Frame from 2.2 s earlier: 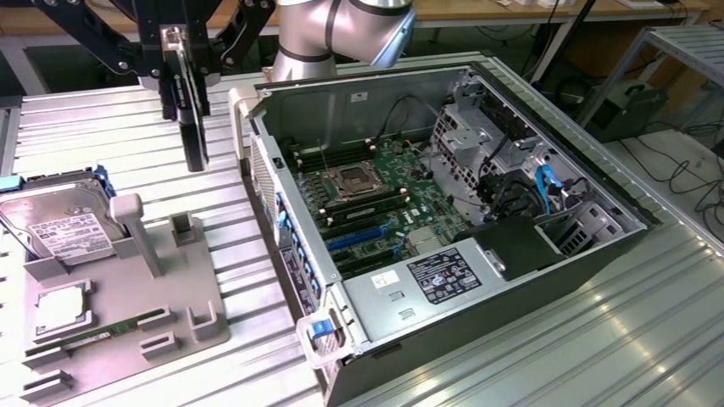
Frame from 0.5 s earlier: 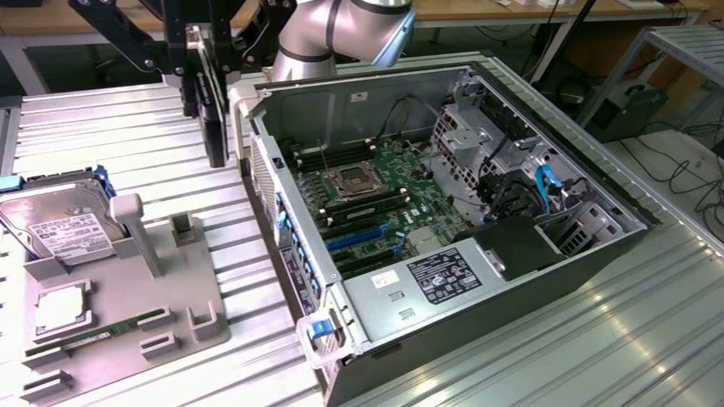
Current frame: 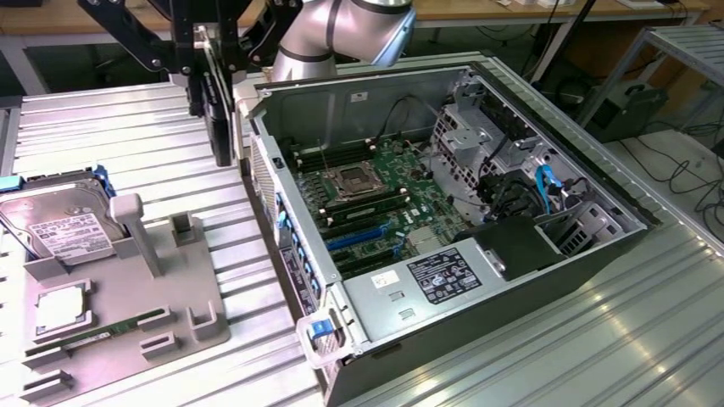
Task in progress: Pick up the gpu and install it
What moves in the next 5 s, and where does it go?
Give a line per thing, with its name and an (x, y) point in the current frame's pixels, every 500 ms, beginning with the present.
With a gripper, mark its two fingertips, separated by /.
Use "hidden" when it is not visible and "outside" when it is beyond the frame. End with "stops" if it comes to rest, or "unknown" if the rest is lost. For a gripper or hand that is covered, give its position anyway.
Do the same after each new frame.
graphics card with black fan: (216, 96) (224, 95) (231, 94) (239, 93) (247, 93) (256, 92) (264, 91) (272, 91) (281, 90) (289, 89) (296, 88)
gripper: (225, 108)/(202, 110) (231, 107)/(209, 109) (238, 106)/(216, 108) (244, 105)/(222, 107) (254, 103)/(232, 106) (261, 102)/(240, 104) (268, 101)/(247, 104) (276, 100)/(255, 102) (282, 99)/(262, 101) (289, 99)/(269, 100) (297, 97)/(277, 99)

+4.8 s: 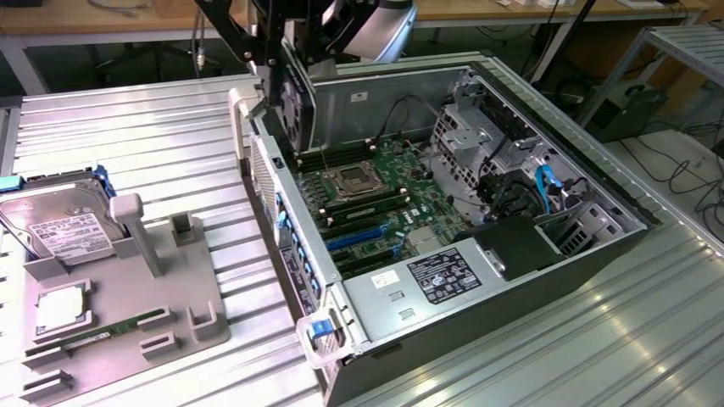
graphics card with black fan: (293, 88) (301, 87) (309, 86) (316, 85) (323, 84) (331, 83) (338, 82) (346, 81) (353, 80) (361, 79) (368, 79)
gripper: (293, 98)/(274, 100) (300, 97)/(281, 99) (308, 96)/(289, 98) (315, 95)/(297, 97) (322, 94)/(303, 96) (329, 93)/(311, 95) (335, 92)/(317, 94) (342, 91)/(324, 93) (350, 90)/(333, 92) (357, 89)/(340, 91) (363, 88)/(346, 90)

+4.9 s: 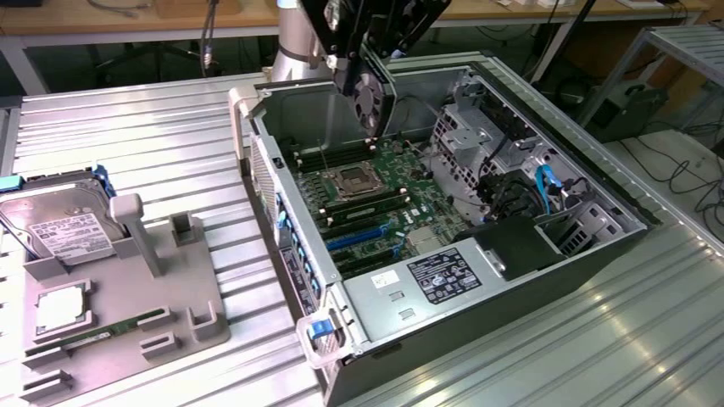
graphics card with black fan: (366, 79) (373, 78) (379, 78) (386, 77) (393, 75) (399, 75) (406, 74) (413, 73) (419, 73) (426, 71) (432, 71)
gripper: (362, 88)/(345, 90) (368, 88)/(352, 89) (374, 87)/(358, 88) (381, 86)/(364, 87) (387, 85)/(371, 86) (394, 84)/(378, 85) (400, 83)/(384, 85) (406, 82)/(391, 84) (412, 81)/(397, 83) (419, 80)/(405, 82) (426, 79)/(412, 81)

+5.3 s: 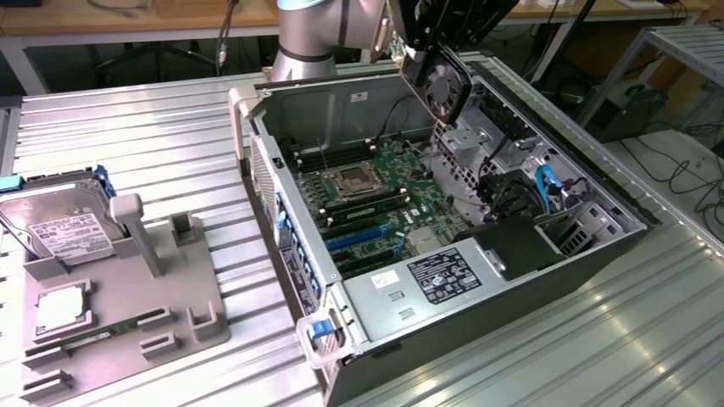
graphics card with black fan: (436, 70) (443, 69) (449, 69) (452, 68) stops
gripper: (430, 79)/(416, 80) (440, 78)/(426, 79) (447, 77)/(433, 78) (451, 76)/(438, 77) stops

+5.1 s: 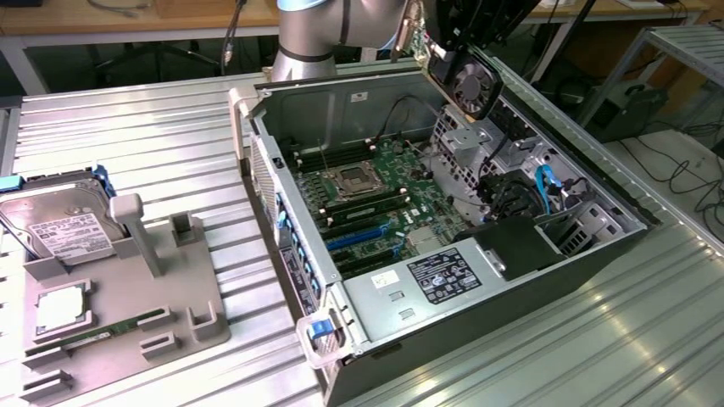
graphics card with black fan: (456, 67) (455, 66) (454, 66) (453, 66) (450, 65) (448, 64) (446, 64) stops

